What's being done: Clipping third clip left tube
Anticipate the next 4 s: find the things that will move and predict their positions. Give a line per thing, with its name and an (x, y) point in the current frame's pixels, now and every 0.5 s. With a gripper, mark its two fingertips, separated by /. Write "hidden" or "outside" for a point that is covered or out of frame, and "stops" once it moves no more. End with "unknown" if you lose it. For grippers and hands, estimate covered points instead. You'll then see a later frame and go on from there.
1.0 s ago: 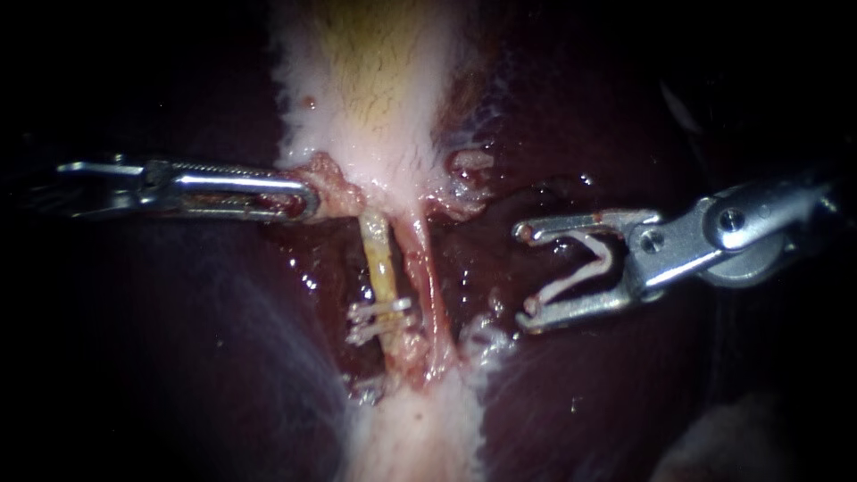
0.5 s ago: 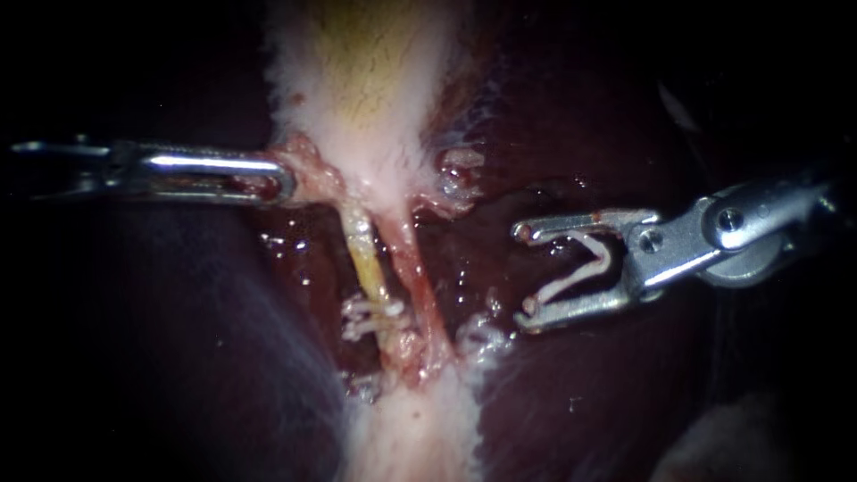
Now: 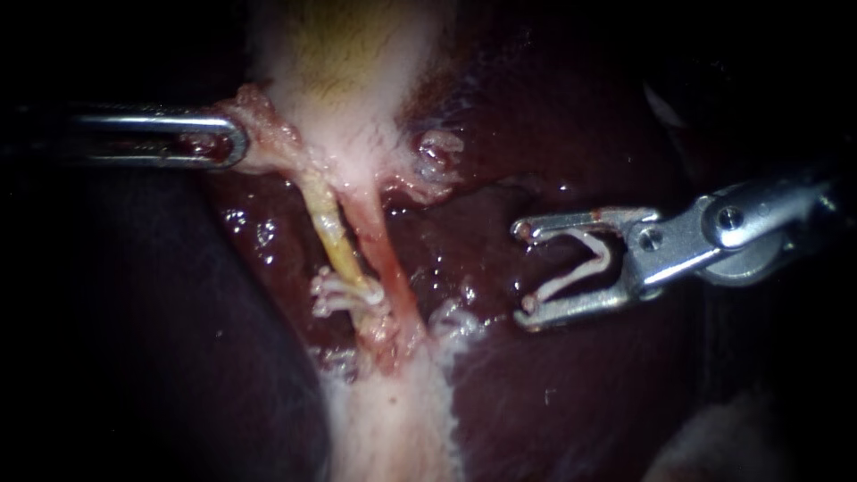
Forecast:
white surgical clip: (572, 265) (524, 262) (428, 256) (391, 257) (365, 246) (339, 236) (328, 225) (327, 213) (327, 204)
left gripper: (245, 146)/(240, 134) (250, 158)/(245, 146) stops
right gripper: (516, 230)/(518, 319) (470, 230)/(463, 317) (383, 225)/(368, 309) (349, 229)/(336, 305) (324, 219)/(309, 292) (299, 210)/(283, 278) (286, 204)/(272, 258) (279, 201)/(273, 233) (274, 198)/(273, 213)

